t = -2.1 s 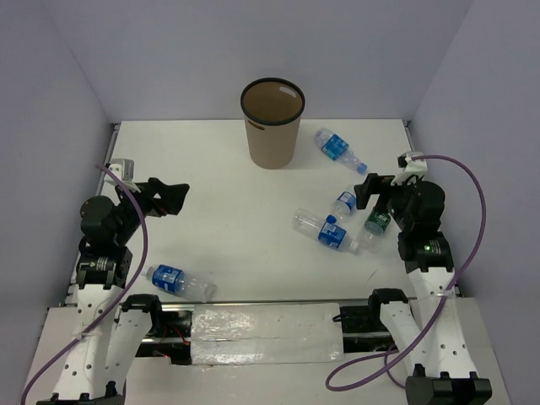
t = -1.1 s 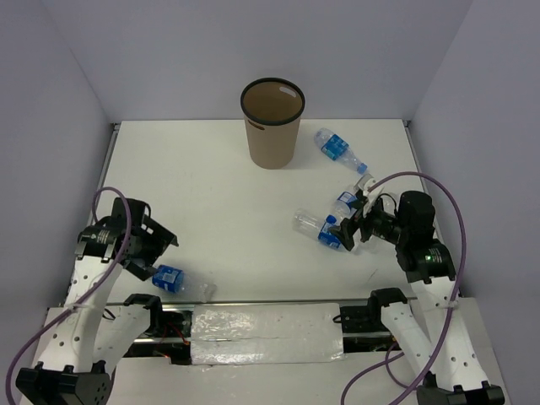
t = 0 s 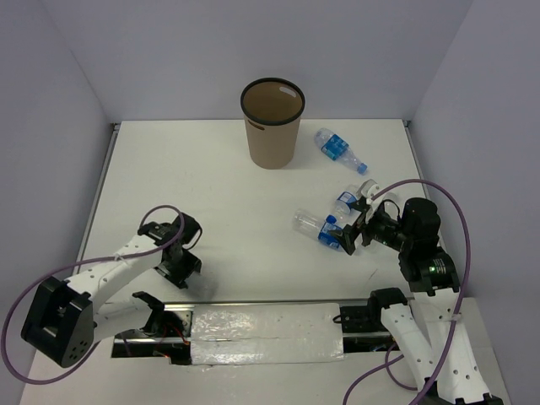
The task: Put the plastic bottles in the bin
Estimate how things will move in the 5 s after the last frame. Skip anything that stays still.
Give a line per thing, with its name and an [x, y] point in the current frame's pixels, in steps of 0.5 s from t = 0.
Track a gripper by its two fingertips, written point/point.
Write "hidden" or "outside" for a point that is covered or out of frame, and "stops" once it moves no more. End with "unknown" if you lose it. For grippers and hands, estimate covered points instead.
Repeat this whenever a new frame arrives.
clear bottle with dark blue label and white cap: [180, 280] [211, 190] [270, 68] [268, 80] [275, 120] stops
clear bottle with dark blue label and white cap: [325, 232] [325, 232] [325, 232] [325, 232] [325, 232] [326, 232] [325, 232] [320, 230] [302, 185] [277, 85] [277, 77]
robot's left gripper: [187, 285]/[196, 274] [216, 202]/[230, 191] [267, 76]/[286, 76] [260, 80]/[283, 81] [258, 88]/[287, 91] [238, 130]/[265, 134] [207, 192]/[233, 197] [198, 189]/[225, 195] [190, 185]/[216, 189] [187, 183]/[213, 186] [186, 183]/[212, 186]
robot's right gripper: [328, 230]/[347, 204] [328, 228]/[348, 203] [329, 224]/[350, 201] [329, 222]/[350, 199] [328, 222]/[349, 200] [310, 239]/[323, 216] [305, 235]/[319, 213] [302, 232]/[307, 222] [273, 187]/[279, 174] [254, 70]/[270, 55] [263, 52]/[282, 43]

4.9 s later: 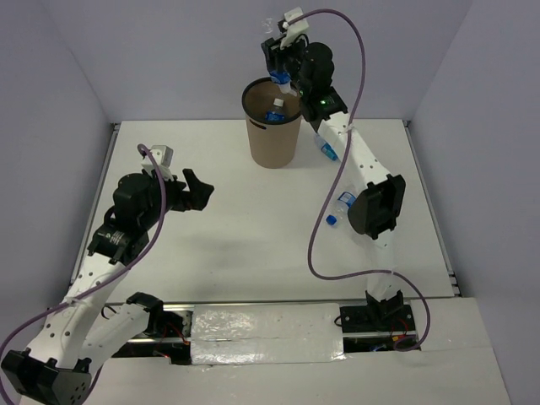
clear bottle with dark blue label and white cap: [277, 59] [279, 122] [280, 127] [280, 127] [280, 127] [280, 127] [280, 127] [280, 127] hidden hidden hidden
small bottle with blue cap: [344, 205] [344, 205] [344, 205] [344, 205] [348, 206] [333, 169] [284, 84] [282, 83] [284, 106] [284, 113] [284, 113]
clear bottle with green label: [375, 221] [375, 221] [375, 221] [375, 221] [385, 228] hidden hidden [429, 247] hidden hidden hidden
robot's left gripper: [185, 183]/[212, 186] [187, 184]/[213, 186] [208, 179]/[230, 184] [208, 171]/[231, 175] [205, 171]/[229, 175] [205, 171]/[229, 175] [199, 168]/[223, 172] [193, 166]/[218, 169] [195, 167]/[219, 171] [198, 167]/[221, 172] [200, 168]/[223, 173]
robot's right gripper: [261, 44]/[278, 35] [259, 68]/[285, 57] [340, 140]/[363, 127] [344, 186]/[368, 190] [341, 198]/[362, 208] [336, 182]/[352, 189] [267, 60]/[288, 49] [260, 82]/[283, 71] [295, 96]/[322, 85] [402, 178]/[434, 177] [420, 229]/[450, 220]

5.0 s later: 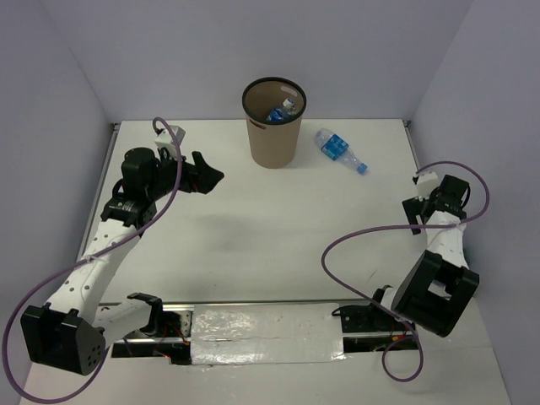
clear bottle with green label: hidden hidden hidden hidden [352, 150] [278, 86] [273, 76] [272, 76] [270, 95] stops
robot's right gripper: [420, 227]/[450, 219] [433, 242]/[461, 230] [439, 249]/[463, 239] [436, 244]/[450, 238] [346, 154]/[357, 142] [259, 90]/[270, 79] [258, 64]/[271, 57] [259, 68]/[284, 62] [270, 83]/[296, 77] [350, 107]/[373, 99] [349, 156]/[368, 145]

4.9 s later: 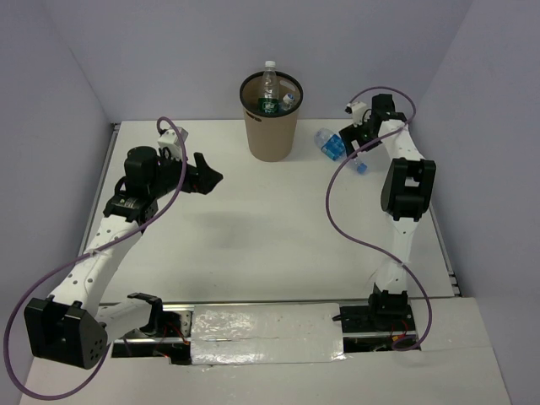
bottle with light blue label and blue cap: [339, 150] [339, 152] [338, 159] [329, 172] [325, 191] [319, 195] [258, 108] hidden hidden hidden [256, 96]
robot's left gripper: [198, 169]/[221, 175] [203, 170]/[224, 177] [224, 179]/[240, 187] [280, 196]/[293, 204] [312, 183]/[329, 191] [311, 179]/[323, 183] [246, 97]/[264, 98] [253, 58]/[271, 60] [254, 69]/[269, 74] [252, 80]/[279, 91] [238, 68]/[272, 78]
robot's right gripper: [348, 157]/[368, 146] [347, 169]/[363, 159] [347, 176]/[358, 170] [343, 196]/[351, 187] [335, 219]/[340, 207] [333, 230]/[340, 209] [344, 223]/[352, 203] [342, 236]/[348, 213] [343, 236]/[350, 212] [343, 237]/[350, 213] [346, 221]/[358, 199]

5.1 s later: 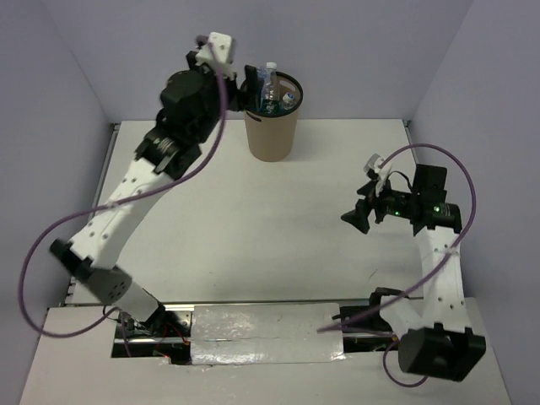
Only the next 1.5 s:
robot's left gripper: [228, 70]/[263, 80] [221, 170]/[247, 183] [219, 179]/[244, 194] [222, 185]/[246, 199]
robot's right gripper: [341, 215]/[356, 192] [328, 178]/[355, 165] [330, 178]/[359, 171] [335, 175]/[365, 169]

